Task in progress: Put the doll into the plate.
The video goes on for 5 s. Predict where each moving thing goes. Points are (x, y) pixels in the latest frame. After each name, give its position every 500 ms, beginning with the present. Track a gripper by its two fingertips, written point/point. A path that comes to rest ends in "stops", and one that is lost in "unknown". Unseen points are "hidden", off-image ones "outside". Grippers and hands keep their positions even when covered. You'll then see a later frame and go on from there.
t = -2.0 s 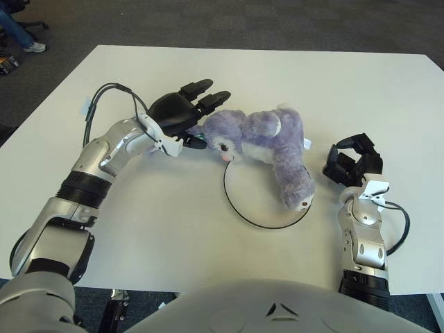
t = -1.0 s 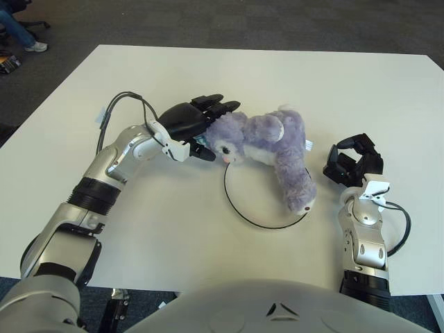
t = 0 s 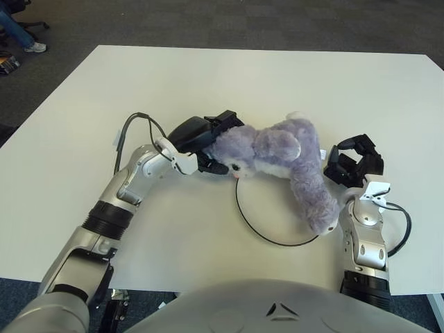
purple plush bunny: (280, 159) (280, 166) (282, 177) (284, 178) (289, 176) (300, 171) (309, 171) (312, 179) (311, 185) (308, 191) (305, 195)
white plate with black rim: (282, 203) (284, 206) (286, 216) stops
left gripper: (228, 170)/(244, 128) (225, 170)/(244, 135) (225, 173)/(247, 139) (227, 173)/(249, 138) (230, 171)/(250, 134) (236, 167)/(253, 127) (240, 167)/(256, 126) (240, 171)/(258, 129) (240, 176)/(260, 133) (240, 183)/(261, 137) (238, 184)/(263, 135)

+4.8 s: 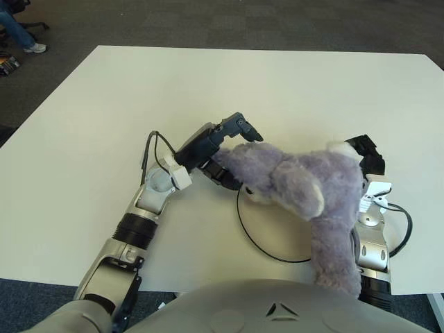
left gripper: (240, 187)/(262, 139) (236, 181)/(263, 128) (231, 174)/(265, 117) (221, 145)/(253, 91) (204, 102)/(217, 68) (204, 83)/(212, 69) (207, 89)/(210, 80) (213, 96)/(216, 90) (219, 103)/(222, 99) (219, 106)/(222, 102) (219, 106)/(223, 103)
right gripper: (336, 146)/(340, 146) (337, 147)/(340, 146) (337, 147)/(341, 146) (337, 146)/(340, 146) (339, 147)/(342, 146) (339, 147)/(343, 146) (340, 148)/(343, 148) (341, 148)/(344, 148) (341, 148)/(344, 147) (342, 149)/(346, 148) (350, 150)/(353, 150)

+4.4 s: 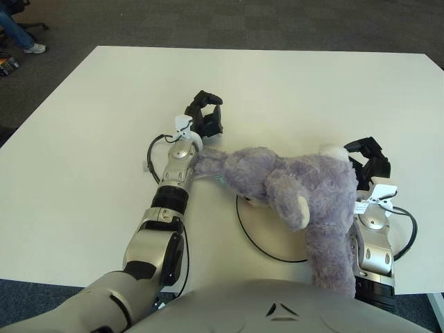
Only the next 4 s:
right gripper: (341, 148)/(344, 148) (348, 150)/(352, 150) (356, 151)/(359, 152) (362, 152)/(365, 154) (362, 152)/(366, 153) (363, 150)/(367, 151) (362, 147)/(366, 149) stops

